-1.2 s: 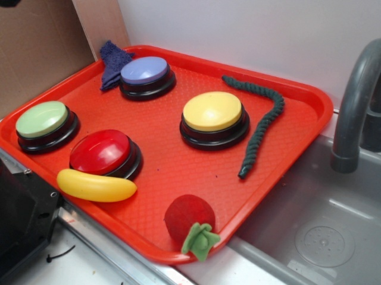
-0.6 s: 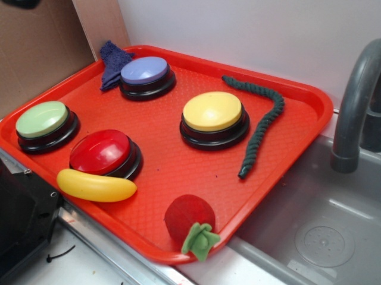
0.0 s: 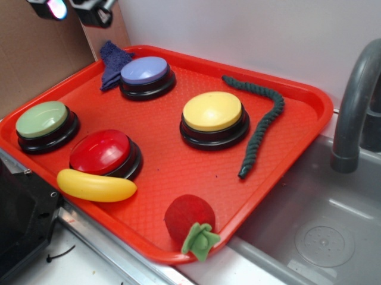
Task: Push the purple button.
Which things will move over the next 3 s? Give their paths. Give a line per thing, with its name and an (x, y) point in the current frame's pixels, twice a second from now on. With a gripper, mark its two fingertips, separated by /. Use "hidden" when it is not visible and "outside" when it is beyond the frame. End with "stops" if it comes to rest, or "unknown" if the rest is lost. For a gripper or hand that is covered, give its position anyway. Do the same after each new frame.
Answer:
robot's right gripper: (71, 19)/(107, 25) (109, 53)/(142, 61) (122, 62)/(153, 72) (136, 63)/(167, 74) (128, 61)/(158, 72) (106, 40)/(137, 49) (98, 35)/(130, 45)

